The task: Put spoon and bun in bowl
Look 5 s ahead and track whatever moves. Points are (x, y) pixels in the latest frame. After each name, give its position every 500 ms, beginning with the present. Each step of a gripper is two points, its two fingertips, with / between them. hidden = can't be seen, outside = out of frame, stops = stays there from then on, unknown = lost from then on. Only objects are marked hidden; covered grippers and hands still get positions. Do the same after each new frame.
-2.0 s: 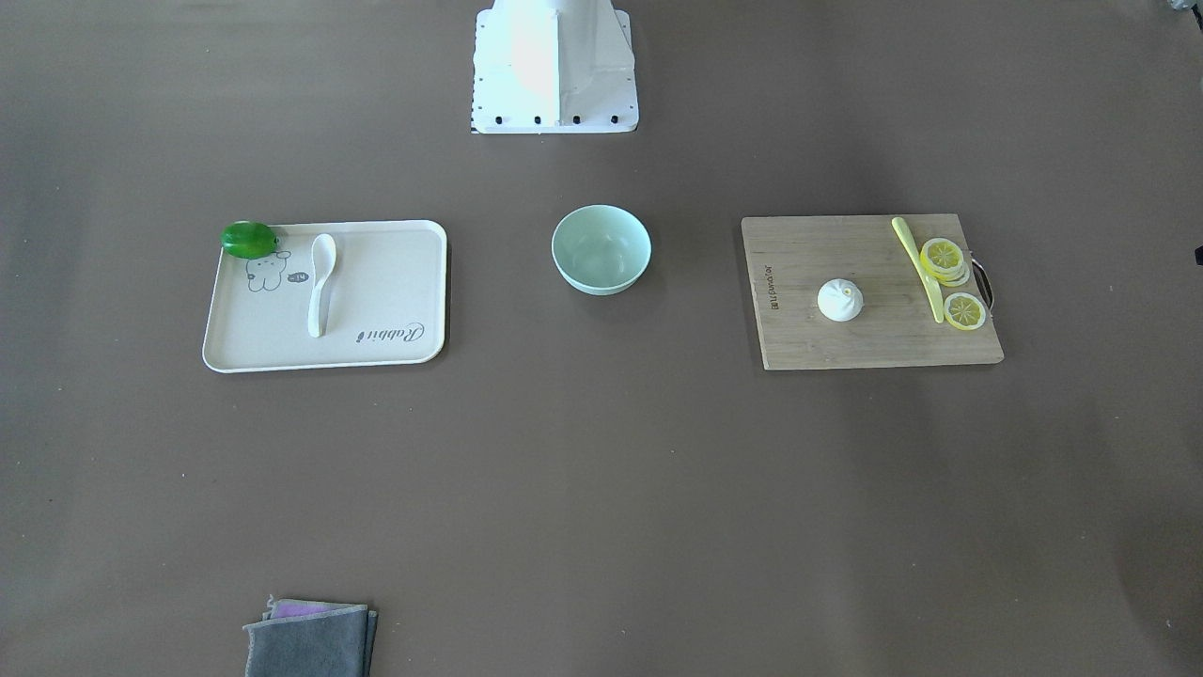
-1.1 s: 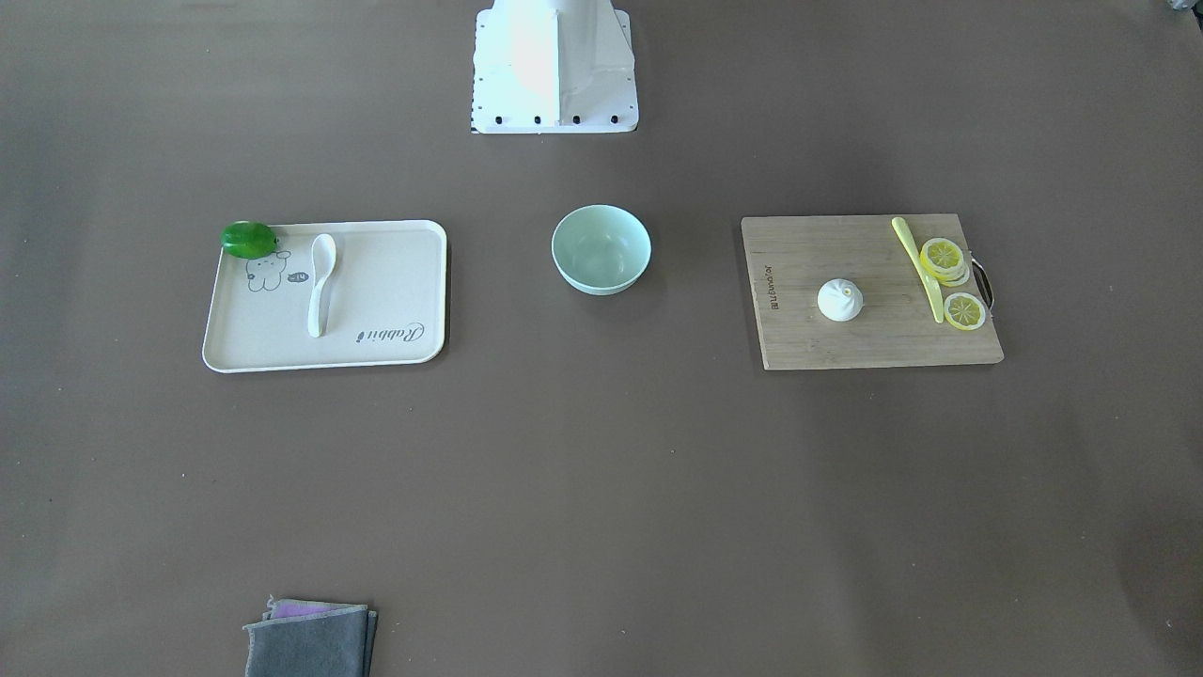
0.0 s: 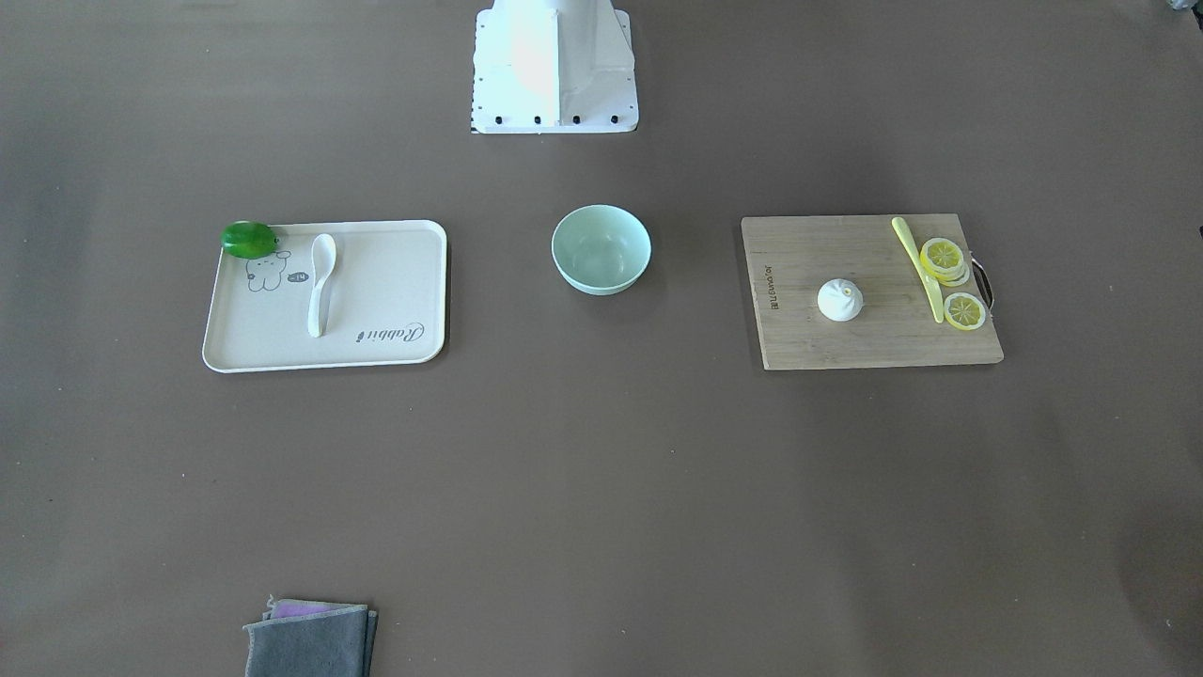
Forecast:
white ceramic spoon: (321, 282) (321, 282) (321, 282) (321, 282) (321, 282) (318, 282) (340, 279) (417, 270) (479, 264) (522, 260) (565, 257)
robot's left gripper: outside/(1196, 236) outside/(1182, 238) outside/(1182, 240) outside/(1182, 240) outside/(1182, 240) outside/(1182, 239) outside/(1162, 247) (1118, 281)/(1054, 281) (1034, 293)/(972, 298) (1012, 298)/(950, 302) (951, 292)/(891, 301)
robot's right gripper: outside (89, 279)/(23, 283) (271, 282)/(205, 286) (330, 284)/(267, 287) (345, 293)/(285, 296) (329, 298)/(307, 299) (328, 302)/(318, 302) (389, 299)/(379, 297) (505, 266)/(497, 262) (554, 246)/(546, 241) (565, 245)/(551, 236)

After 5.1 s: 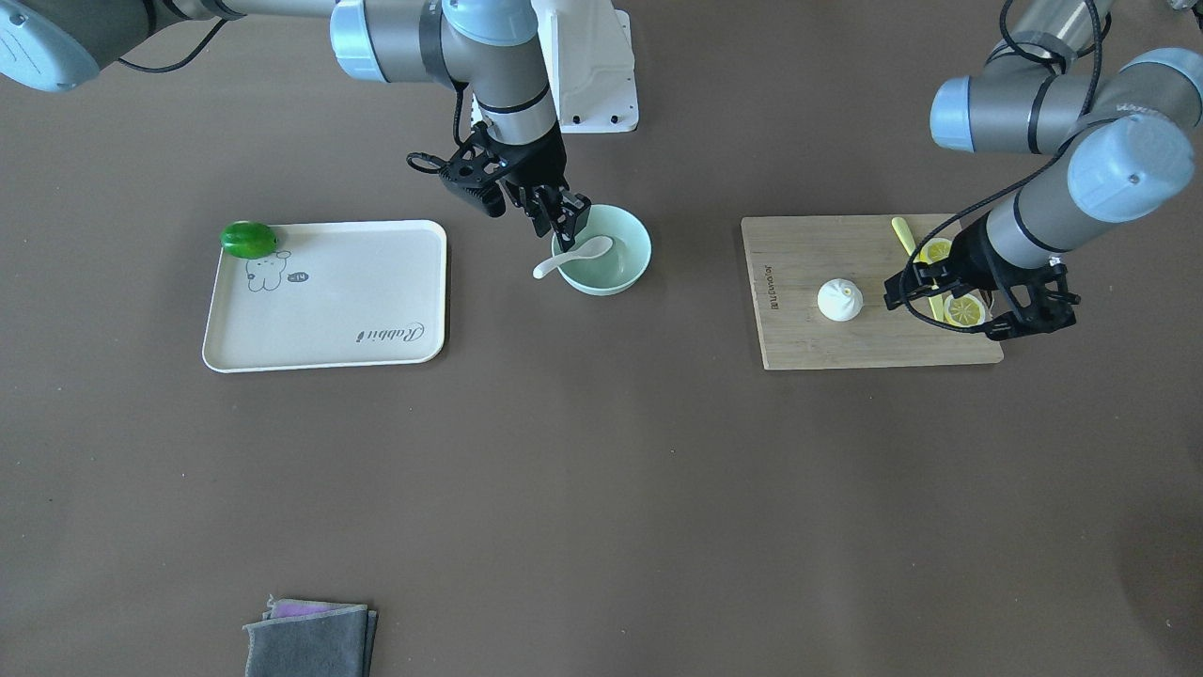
white steamed bun: (840, 299) (840, 299) (839, 299) (836, 299) (764, 290) (682, 250) (605, 214) (601, 237) stops
robot's left gripper: (930, 287)/(871, 297) (887, 274)/(832, 285) (865, 270)/(816, 280) (830, 279)/(822, 280) (760, 271)/(756, 272) (628, 211)/(626, 212) (602, 187)/(589, 192) (669, 208)/(612, 223) (798, 271)/(736, 274) (1007, 294)/(940, 286) (1161, 272)/(1091, 261)
robot's right gripper: (568, 247)/(541, 231) (538, 250)/(488, 223) (514, 259)/(462, 232) (506, 263)/(454, 235) (472, 263)/(419, 235) (423, 263)/(368, 238) (410, 267)/(355, 241) (379, 276)/(321, 253) (268, 297)/(202, 282) (145, 318)/(74, 311) (9, 311)/outside

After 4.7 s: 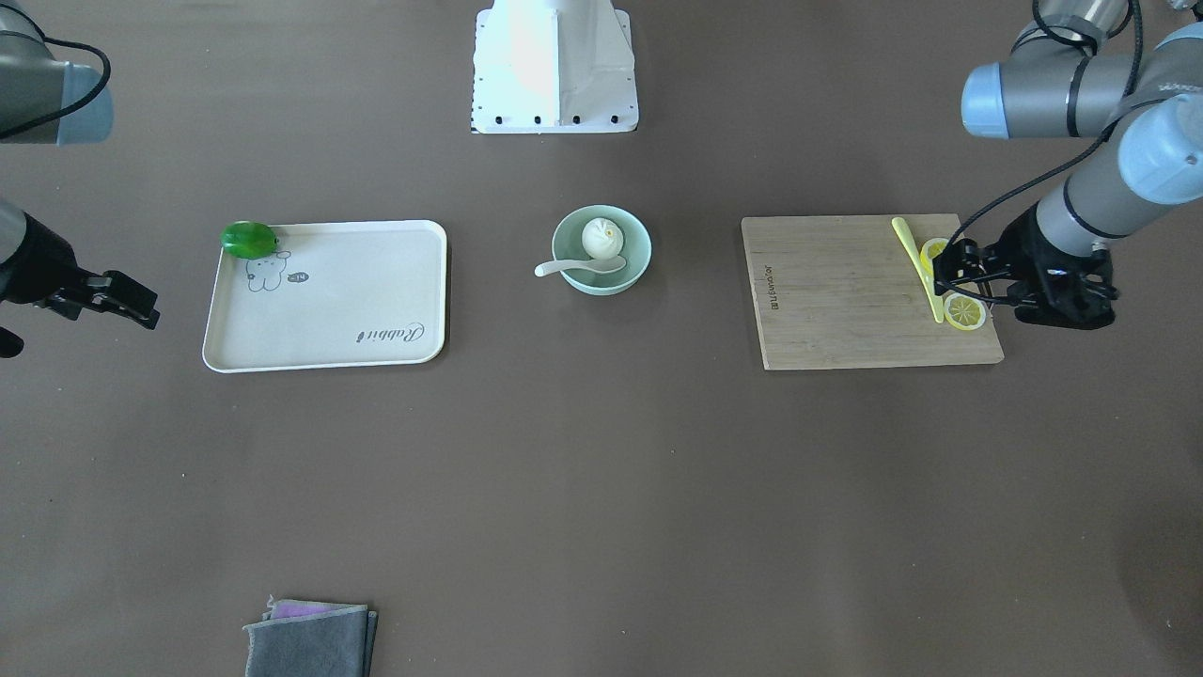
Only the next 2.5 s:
robot's left gripper: (1077, 287)/(1009, 278) (1197, 266)/(1126, 254) outside/(1150, 246) outside/(1155, 249) stops
robot's right gripper: (79, 315)/(7, 312) outside outside outside outside outside

